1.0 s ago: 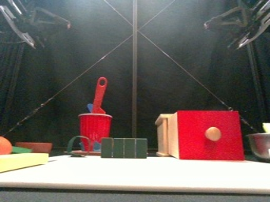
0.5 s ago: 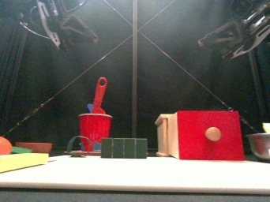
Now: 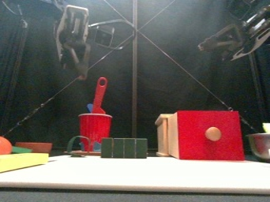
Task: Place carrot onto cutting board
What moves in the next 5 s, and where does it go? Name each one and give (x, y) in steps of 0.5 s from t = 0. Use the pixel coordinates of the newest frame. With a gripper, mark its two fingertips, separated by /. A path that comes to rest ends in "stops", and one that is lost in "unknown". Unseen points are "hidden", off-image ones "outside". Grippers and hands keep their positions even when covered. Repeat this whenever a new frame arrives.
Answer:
orange toy carrot: (4, 147) (4, 147) (4, 147) (4, 147) (2, 147) (28, 113) (93, 103) (144, 128) (159, 146) (167, 151) (167, 151)
left gripper: (81, 78)/(84, 78) (49, 95)/(52, 95) (10, 112)/(25, 108) (0, 131)/(6, 128) (0, 142)/(2, 139) (20, 118)/(41, 115) (83, 113)/(113, 106) (129, 138)/(163, 129) (139, 155)/(177, 145) (139, 156)/(183, 146) (136, 145)/(175, 134)
right gripper: (200, 46)/(201, 49) (200, 54)/(200, 56) (200, 59)/(201, 62) (201, 63)/(203, 65) (202, 64)/(203, 66) (203, 65)/(204, 68) stops

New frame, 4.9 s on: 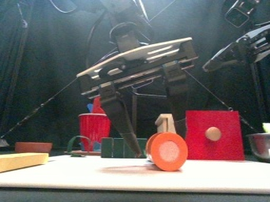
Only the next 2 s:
orange toy carrot: (167, 151) (169, 152) (171, 152) (174, 152) (176, 152)
left gripper: (139, 156)/(182, 146) (128, 112)/(154, 98) (117, 69)/(126, 51) (96, 46)/(92, 28) (76, 50)/(65, 33)
right gripper: (204, 67)/(205, 70) (204, 63)/(205, 65) (203, 59)/(205, 61) (203, 53)/(204, 55) (202, 49)/(202, 51)

